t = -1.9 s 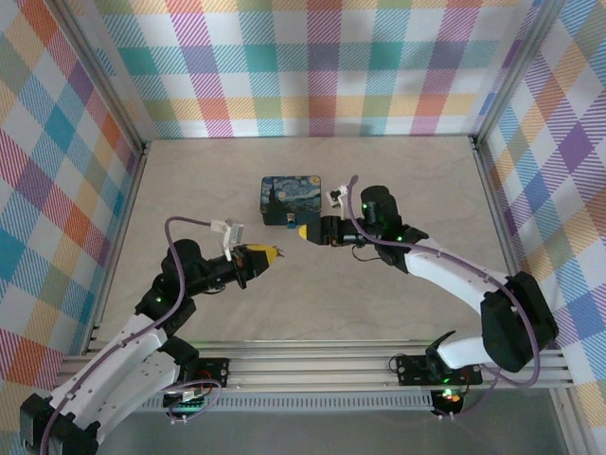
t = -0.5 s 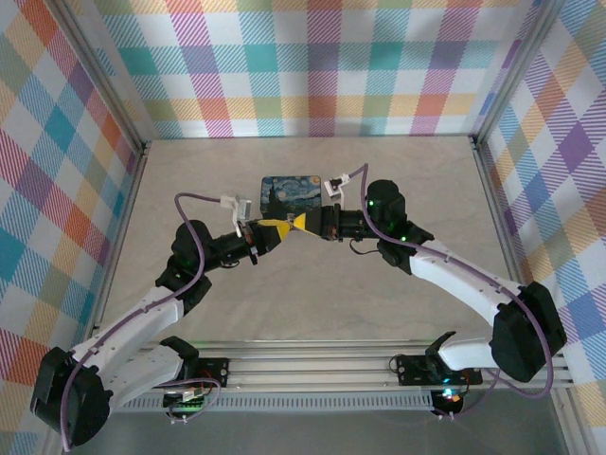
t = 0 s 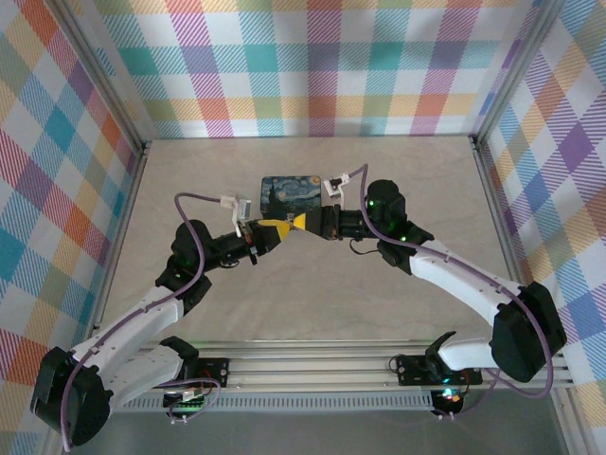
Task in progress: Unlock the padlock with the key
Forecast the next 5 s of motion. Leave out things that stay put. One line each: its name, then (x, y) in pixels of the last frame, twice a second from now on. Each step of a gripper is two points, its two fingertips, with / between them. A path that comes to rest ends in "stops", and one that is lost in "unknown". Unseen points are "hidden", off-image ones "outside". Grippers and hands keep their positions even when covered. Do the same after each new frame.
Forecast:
small silver keys on a ring: (291, 224) (290, 220) (295, 239) (295, 244) (295, 247) (295, 247) (295, 248) (296, 248) (296, 250) (296, 250) (280, 247)
robot's left gripper: (288, 226)/(288, 226) (283, 234)/(288, 239) (287, 244)/(291, 249) (290, 244)/(292, 250) (294, 248)/(294, 250) (294, 244)/(295, 251) (295, 247)/(295, 248) (293, 242)/(295, 249) (294, 244)/(296, 248) (295, 248)/(295, 248) (280, 246)/(280, 246)
robot's right gripper: (295, 223)/(295, 223) (296, 218)/(296, 218) (302, 234)/(302, 234) (301, 242)/(301, 242) (299, 242)/(299, 242) (299, 243)/(299, 243) (300, 243)/(300, 243) (300, 243)/(300, 243) (301, 244)/(301, 244) (301, 244)/(301, 244) (292, 235)/(301, 225)

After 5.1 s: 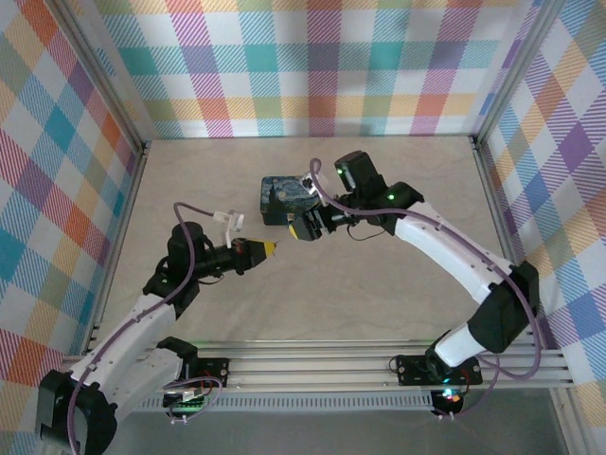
blue Starry Night tin box: (291, 200) (296, 203) (302, 207) (326, 224) (328, 225) (328, 224) (328, 222) (329, 223) (330, 227) (330, 230) (329, 232)
small blue padlock: (291, 223) (296, 227) (301, 230) (323, 246) hidden hidden hidden hidden hidden hidden (328, 242)
small silver keys on a ring: (276, 246) (271, 249) (266, 251) (269, 255) (268, 253) (269, 254) (268, 256) (272, 259) (283, 262) (294, 257) (305, 249)
robot's left gripper: (272, 245)/(272, 245) (262, 247)/(262, 247) (262, 253)/(262, 253) (266, 257)/(266, 257) (265, 255)/(265, 255) (266, 256)/(266, 256) (265, 259)/(265, 259) (267, 261)/(267, 261) (282, 265)/(282, 265) (295, 258)/(295, 258) (303, 250)/(303, 250)
robot's right gripper: (292, 229)/(304, 218) (271, 194)/(286, 188) (295, 210)/(307, 204) (318, 227)/(333, 219) (325, 239)/(343, 236) (321, 249)/(336, 250) (323, 248)/(335, 250) (324, 247)/(330, 247) (320, 247)/(326, 248) (322, 247)/(327, 250) (319, 240)/(323, 244)

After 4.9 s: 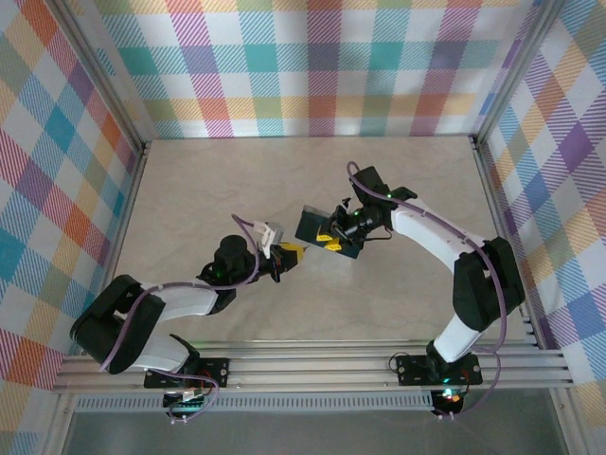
blue Starry Night tin box: (329, 232) (329, 231) (330, 231) (331, 231) (331, 230) (331, 232) (332, 232) (333, 232) (335, 231) (340, 229) (346, 229)
small blue padlock: (328, 242) (328, 242) (328, 241) (329, 241) (329, 241) (329, 243) (330, 243) (332, 243) (333, 243) (337, 242) (342, 249)
small silver keys on a ring: (304, 249) (313, 249) (314, 248) (315, 247) (316, 246) (315, 246) (316, 248) (317, 247) (320, 246) (323, 247) (309, 262)
robot's left gripper: (302, 250)/(302, 250) (312, 250)/(312, 250) (313, 247)/(313, 247) (313, 247)/(313, 247) (315, 246)/(315, 246) (314, 245)/(314, 245) (312, 251)/(312, 251) (316, 248)/(316, 248) (318, 248)/(318, 248) (322, 246)/(322, 246) (308, 269)/(308, 269)

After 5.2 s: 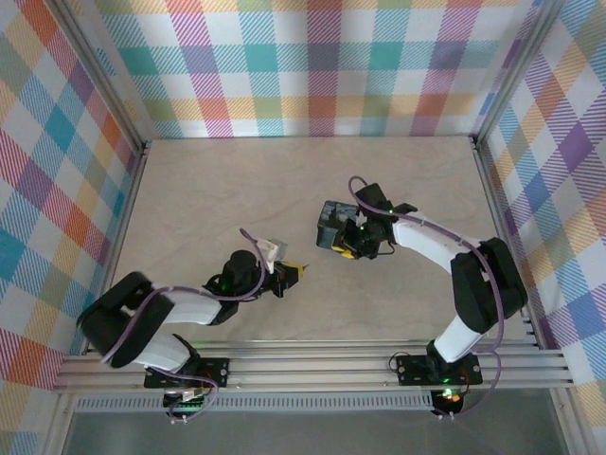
small silver keys on a ring: (304, 267) (292, 254) (299, 241) (307, 238) (312, 235) hidden hidden hidden (305, 229) stops
robot's left gripper: (302, 269)/(302, 269) (284, 260)/(284, 260) (297, 235)/(297, 235) (305, 238)/(305, 238) (307, 236)/(307, 236) (307, 236)/(315, 247) (288, 218)/(294, 224) (297, 218)/(299, 223) (306, 223)/(307, 228) stops
robot's right gripper: (335, 248)/(340, 251) (331, 257)/(347, 264) (322, 233)/(337, 242) (305, 231)/(317, 241) (308, 227)/(308, 227) (306, 222)/(306, 222) (299, 216)/(299, 215) (298, 209)/(298, 209) stops

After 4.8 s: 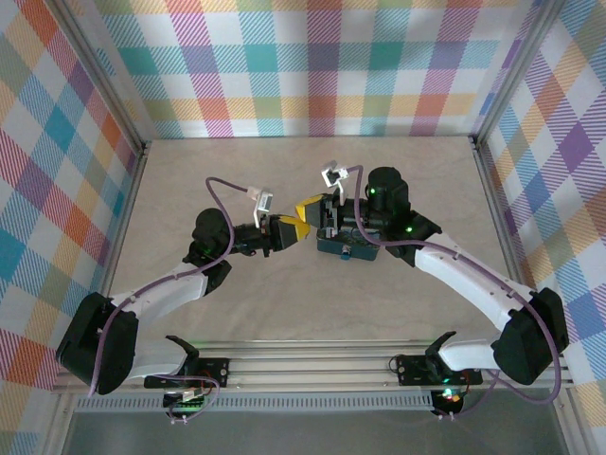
small silver keys on a ring: (308, 229) (302, 239) (296, 249) (291, 257) (288, 261) (286, 263) (284, 265) (292, 264) (305, 262) (318, 260) (324, 259)
robot's left gripper: (308, 226)/(309, 228) (306, 228)/(306, 228) (295, 249)/(295, 249) (289, 260)/(289, 260) (287, 263)/(287, 263) (284, 265)/(284, 265) (282, 268)/(282, 268) (283, 272)/(283, 272) (299, 279)/(299, 279) (318, 261)/(318, 261) (322, 261)/(322, 261)
robot's right gripper: (296, 209)/(296, 209) (299, 207)/(308, 201) (329, 247)/(349, 248) (341, 252)/(355, 253) (338, 254)/(352, 255) (337, 254)/(349, 255) (345, 251)/(350, 252) (343, 255)/(349, 255) (336, 250)/(342, 251) (331, 252)/(336, 255) (332, 246)/(337, 250)

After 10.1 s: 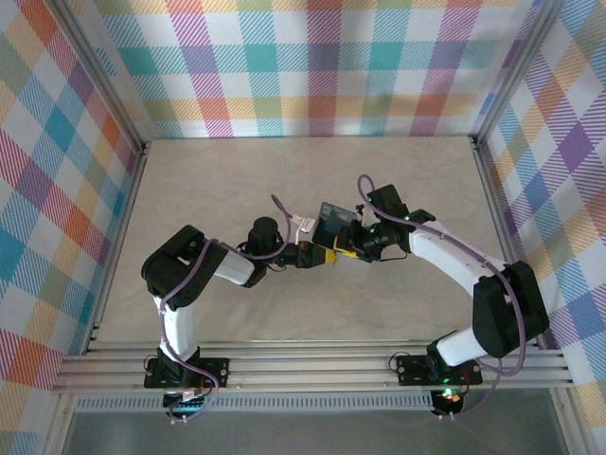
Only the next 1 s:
blue Starry Night tin box: (346, 232) (347, 239) (349, 245)
small blue padlock: (343, 250) (342, 261) (341, 273)
small silver keys on a ring: (335, 256) (334, 265) (333, 274)
robot's left gripper: (335, 256)/(335, 256) (335, 269)/(335, 269) (333, 272)/(333, 272)
robot's right gripper: (335, 249)/(340, 251) (335, 260)/(340, 263) (330, 268)/(340, 274)

